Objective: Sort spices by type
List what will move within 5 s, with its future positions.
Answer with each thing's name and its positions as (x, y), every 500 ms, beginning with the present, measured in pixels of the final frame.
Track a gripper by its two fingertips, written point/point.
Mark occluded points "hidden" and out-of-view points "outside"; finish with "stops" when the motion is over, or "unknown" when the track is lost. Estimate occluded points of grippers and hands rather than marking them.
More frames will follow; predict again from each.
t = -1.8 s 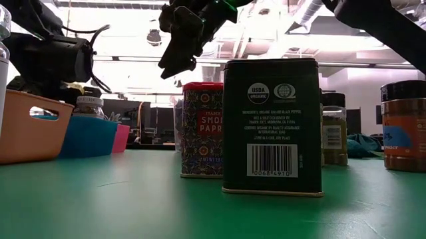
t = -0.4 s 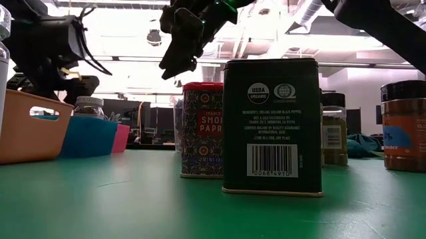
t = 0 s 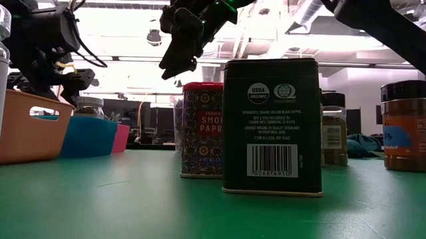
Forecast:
robot's left gripper: (63, 106)/(80, 106) (72, 95)/(87, 94) (106, 63)/(118, 58) (129, 54)/(138, 42) (139, 34)/(147, 17) (134, 11)/outside (124, 2)/outside (122, 11)/outside (122, 11)/outside (120, 16)/outside (119, 20)/outside
robot's right gripper: (159, 67)/(162, 78) (164, 67)/(166, 78) (182, 63)/(184, 77) (195, 63)/(195, 78) (203, 48)/(206, 60) (224, 55)/(226, 62) (211, 66)/(212, 72) (232, 73)/(230, 80) (272, 110)/(262, 110) (279, 121)/(265, 118) (280, 131)/(268, 129)

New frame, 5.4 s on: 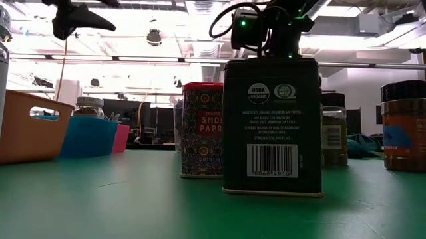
dark green black pepper tin: hidden hidden (202, 83) (195, 71) (193, 69) (193, 70) (192, 69) (189, 68) (185, 72) (176, 74) (161, 72)
robot's left gripper: (116, 27)/(119, 7) (112, 35)/(115, 18) (120, 52)/(123, 40) (150, 59)/(156, 44) (177, 57)/(181, 42) (189, 70)/(194, 56) (200, 70)/(203, 62) (194, 71)/(196, 65) (194, 72)/(196, 66) (191, 77)/(192, 71) (169, 74)/(172, 69)
robot's right gripper: (273, 130)/(265, 129) (232, 108)/(229, 107) (196, 64)/(196, 69) (192, 54)/(193, 61) (191, 52)/(192, 60) (191, 51)/(193, 59) (190, 49)/(191, 58) (189, 49)/(190, 58) (188, 46)/(190, 60) (191, 33)/(192, 49) (200, 48)/(202, 61)

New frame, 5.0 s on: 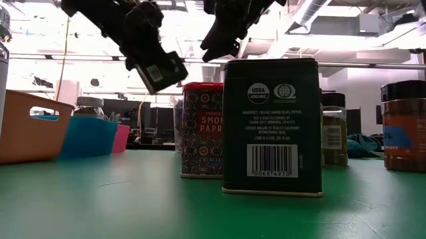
dark green black pepper tin: (161, 72) (150, 58) (153, 49) (161, 50) (162, 51) (167, 58) (167, 58) (166, 58) (157, 62) (136, 71) (114, 81)
robot's left gripper: (169, 74)/(172, 69) (158, 55)/(160, 46) (164, 49)/(164, 39) (171, 51)/(172, 42) (171, 52)/(172, 42) (172, 50)/(174, 34) (173, 50)/(176, 35) (180, 49)/(181, 39) (179, 50)/(180, 41) (169, 54)/(171, 47) (122, 70)/(128, 67)
robot's right gripper: (200, 48)/(202, 61) (186, 49)/(188, 63) (175, 41)/(177, 57) (175, 36)/(176, 53) (176, 40)/(177, 52) (183, 47)/(182, 58) (181, 44)/(181, 56) (181, 44)/(181, 56) (181, 45)/(183, 61) (191, 42)/(193, 61) (191, 43)/(193, 59)

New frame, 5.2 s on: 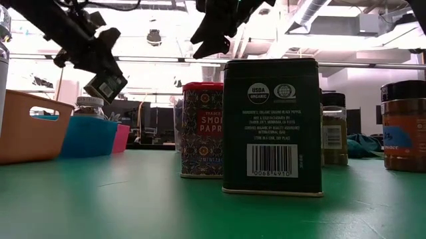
dark green black pepper tin: (106, 84) (98, 100) hidden hidden hidden hidden hidden hidden hidden hidden hidden
robot's left gripper: (114, 75)/(121, 73) (101, 91)/(110, 90) (96, 99)/(106, 99) (98, 112)/(109, 112) (95, 114)/(112, 115) (95, 111)/(114, 111) (97, 97)/(115, 96) (108, 91)/(124, 86) (122, 78)/(135, 68) (127, 64)/(140, 53) (127, 63)/(140, 51)
robot's right gripper: (190, 43)/(193, 58) (185, 35)/(188, 52) (185, 35)/(187, 52) (185, 34)/(187, 52) (184, 34)/(187, 52) (184, 34)/(187, 52) (184, 35)/(187, 52) (187, 57)/(192, 74) (240, 91)/(247, 97) (286, 111)/(297, 112) (298, 109)/(312, 112)

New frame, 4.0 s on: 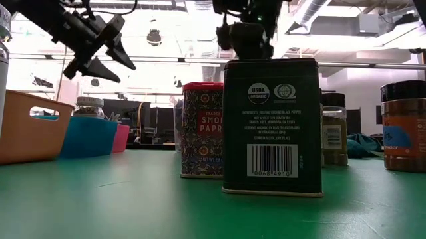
dark green black pepper tin: hidden hidden hidden hidden hidden hidden (231, 81) (212, 78) (191, 71) (187, 68) (182, 65)
olive-brown spice jar with black lid: (331, 129) (331, 129) (331, 129) (335, 129) (343, 128) stops
robot's left gripper: (122, 78)/(135, 68) (127, 64)/(140, 53) (127, 63)/(140, 51) (127, 63)/(140, 51) (127, 63)/(140, 51) (134, 59)/(143, 46) (151, 29)/(151, 15) (173, 43)/(177, 29) (180, 52)/(183, 36) stops
robot's right gripper: (240, 91)/(247, 97) (286, 111)/(297, 112) (298, 109)/(312, 112) (299, 119)/(314, 121) (308, 128)/(321, 130) (307, 128)/(312, 129) (254, 90)/(257, 96) (213, 64)/(217, 73) (191, 58)/(193, 66) (186, 52)/(188, 61) (183, 52)/(185, 61)

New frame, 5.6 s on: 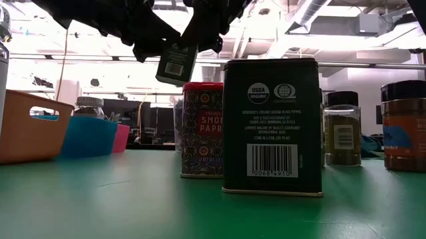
dark green black pepper tin: (177, 62) (178, 62) (178, 62) (158, 79) (116, 85) (91, 94) hidden hidden hidden hidden hidden
robot's left gripper: (180, 52)/(179, 38) (180, 49)/(179, 42) (180, 49)/(180, 42) (166, 64)/(168, 58) (114, 72)/(121, 70) (86, 82)/(95, 82) (87, 90)/(97, 90) (86, 99)/(97, 100) (83, 111)/(95, 112) (80, 112)/(96, 115) (76, 107)/(96, 108)
robot's right gripper: (178, 47)/(181, 56) (178, 46)/(180, 55) (181, 45)/(184, 59) (206, 62)/(211, 73) (199, 51)/(204, 63) (197, 49)/(202, 61) (196, 47)/(200, 60) (195, 47)/(200, 60) (195, 46)/(199, 59) (193, 45)/(198, 58) (192, 42)/(197, 56)

